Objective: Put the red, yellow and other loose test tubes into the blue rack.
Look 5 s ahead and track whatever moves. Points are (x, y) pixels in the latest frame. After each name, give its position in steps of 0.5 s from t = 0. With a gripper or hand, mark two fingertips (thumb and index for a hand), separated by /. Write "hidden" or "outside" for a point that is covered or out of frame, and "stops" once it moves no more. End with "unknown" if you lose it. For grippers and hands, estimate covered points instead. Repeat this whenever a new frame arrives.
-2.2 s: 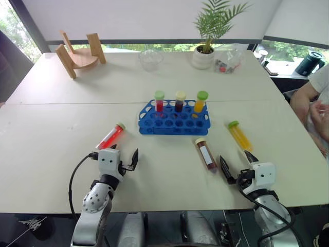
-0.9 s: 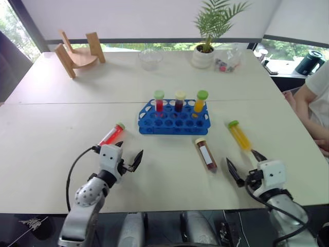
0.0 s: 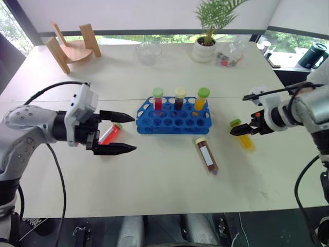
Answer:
yellow test tube with green cap: (243, 135) (242, 134) (230, 121) (208, 106) (200, 108) (198, 108) (199, 109) (199, 114) (199, 117) stops
left gripper: (135, 120)/(137, 148) (137, 122)/(140, 150) (136, 120)/(141, 147) (135, 116)/(141, 143) (136, 115)/(142, 143) (137, 115)/(144, 143) (138, 115)/(145, 142) (139, 115)/(146, 142) (141, 117)/(148, 144) (143, 118)/(150, 146) (143, 119)/(150, 146)
right gripper: (230, 133)/(241, 127) (230, 133)/(239, 126) (221, 118)/(228, 112) (200, 102)/(213, 97) (193, 105)/(206, 101) (192, 105)/(205, 101) (192, 106)/(205, 103) (196, 116)/(211, 108) (203, 139)/(219, 125) (200, 157)/(213, 145) (196, 161)/(206, 151)

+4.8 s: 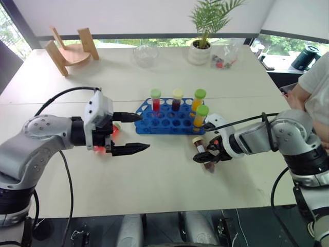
brown test tube with cream cap and white label: (204, 154) (205, 160) (182, 130) (172, 113) (173, 105) (173, 106) (175, 108) (175, 114) (173, 113) (175, 114) (176, 114)
red test tube with green cap: (107, 137) (108, 137) (106, 137) (105, 137) (105, 137) (105, 137) (105, 137) (105, 137) (105, 137) (105, 136) (110, 119)
left gripper: (142, 118)/(150, 146) (143, 119)/(151, 147) (133, 115)/(141, 141) (128, 113)/(136, 138) (129, 113)/(138, 138) (130, 113)/(139, 138) (131, 112)/(139, 137) (130, 112)/(139, 136) (105, 105)/(119, 121) (109, 124)/(118, 131) (115, 110)/(121, 114)
right gripper: (193, 159)/(206, 148) (200, 164)/(207, 156) (176, 131)/(186, 126) (166, 113)/(178, 110) (166, 105)/(178, 103) (166, 106)/(178, 104) (169, 108)/(179, 104) (160, 119)/(182, 111) (191, 157)/(195, 129) (197, 157)/(193, 123) (195, 156)/(192, 123)

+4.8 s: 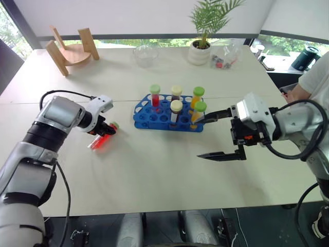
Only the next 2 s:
red test tube with green cap: (104, 136) (120, 94) (146, 98) (158, 102) (159, 107)
left gripper: (109, 127)/(116, 132) (123, 83)/(129, 87) (145, 87)/(154, 92) (154, 91)/(165, 95) (156, 93)/(168, 102)
right gripper: (197, 156)/(193, 122) (191, 155)/(191, 124) (185, 152)/(188, 122) (182, 151)/(186, 121) (181, 151)/(186, 121)
human hand on the right: (289, 92)/(282, 93) (293, 94)/(286, 96) (294, 95)/(287, 97) stops

